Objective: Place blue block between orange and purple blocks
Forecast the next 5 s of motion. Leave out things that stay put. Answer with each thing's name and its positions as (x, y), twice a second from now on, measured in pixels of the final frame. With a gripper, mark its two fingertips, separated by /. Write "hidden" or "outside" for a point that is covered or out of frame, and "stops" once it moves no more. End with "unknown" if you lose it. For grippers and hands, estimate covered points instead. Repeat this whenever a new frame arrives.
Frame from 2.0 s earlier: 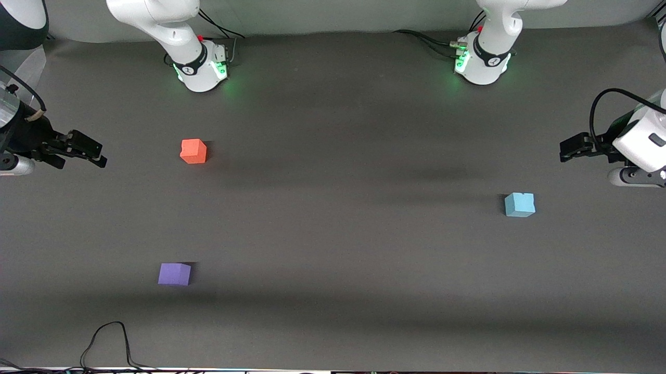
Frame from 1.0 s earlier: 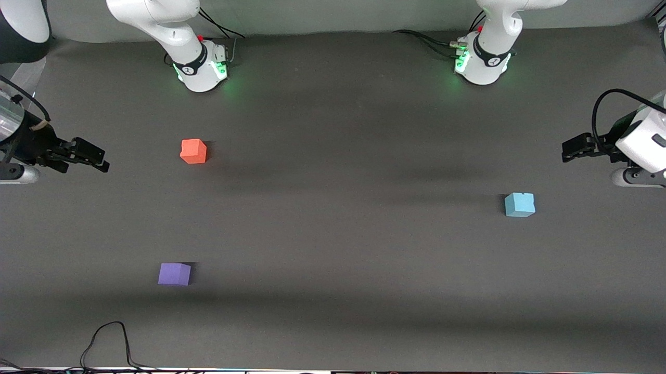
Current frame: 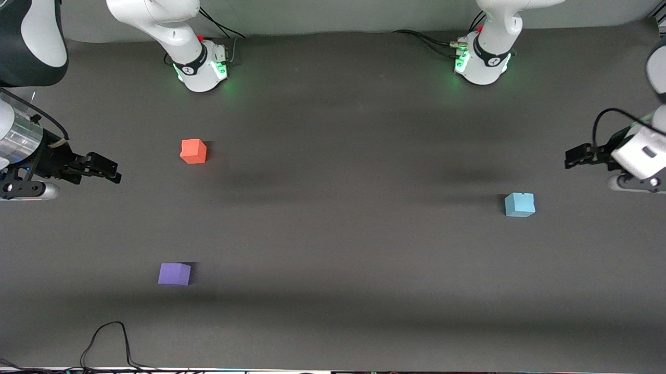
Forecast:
light blue block: (519, 205) (519, 205) (519, 205) (519, 205) hidden hidden hidden (353, 177) (343, 186) hidden hidden
robot's left gripper: (569, 164)/(608, 166) (535, 186)/(569, 189) (515, 198)/(544, 202) (505, 204)/(532, 208) (510, 207)/(528, 210) (522, 200)/(542, 202) (433, 185)/(454, 186) (347, 178)/(366, 178) (330, 191)/(347, 191) (323, 193)/(348, 192) (355, 198)/(387, 198)
robot's right gripper: (81, 180)/(118, 180) (87, 181)/(124, 179) (86, 181)/(123, 179) (86, 181)/(123, 179) (86, 181)/(123, 179) (88, 181)/(125, 180) (94, 183)/(130, 181) (104, 184)/(141, 181) (104, 184)/(141, 181) (131, 180)/(168, 175) (202, 180)/(237, 177)

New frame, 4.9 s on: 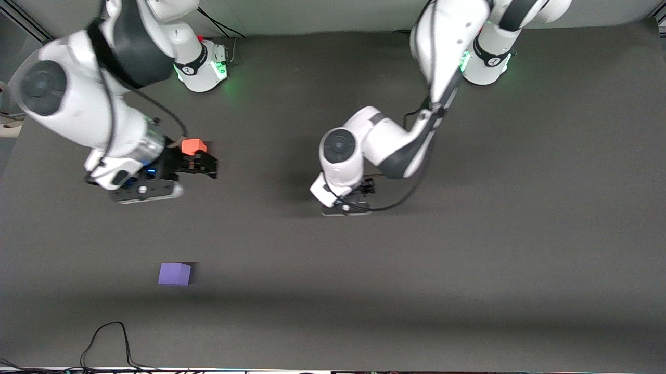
light blue block: hidden (338, 190) (338, 190) (338, 190) (338, 190) (297, 197) (199, 198) (186, 200) stops
robot's left gripper: (335, 195)/(364, 194) (437, 205)/(472, 206) (539, 203)/(579, 205) (571, 175)/(615, 177) (566, 165)/(611, 167) (565, 157)/(610, 159) stops
robot's right gripper: (180, 180)/(215, 175) (253, 182)/(286, 182) (316, 183)/(345, 188) (324, 187)/(350, 193) (330, 191)/(346, 195) (297, 198)/(315, 201) (186, 201)/(205, 201) (157, 201)/(174, 200) (170, 204)/(186, 203) (176, 207)/(191, 206) (172, 211)/(197, 209)

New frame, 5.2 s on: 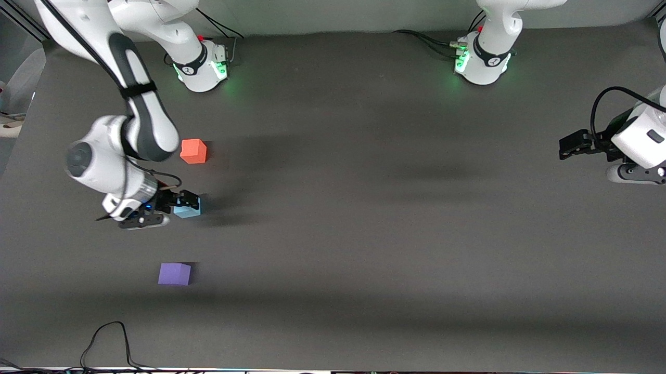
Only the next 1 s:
robot's right gripper: (169, 210)/(196, 207) (111, 180)/(144, 178) (61, 140)/(99, 138)

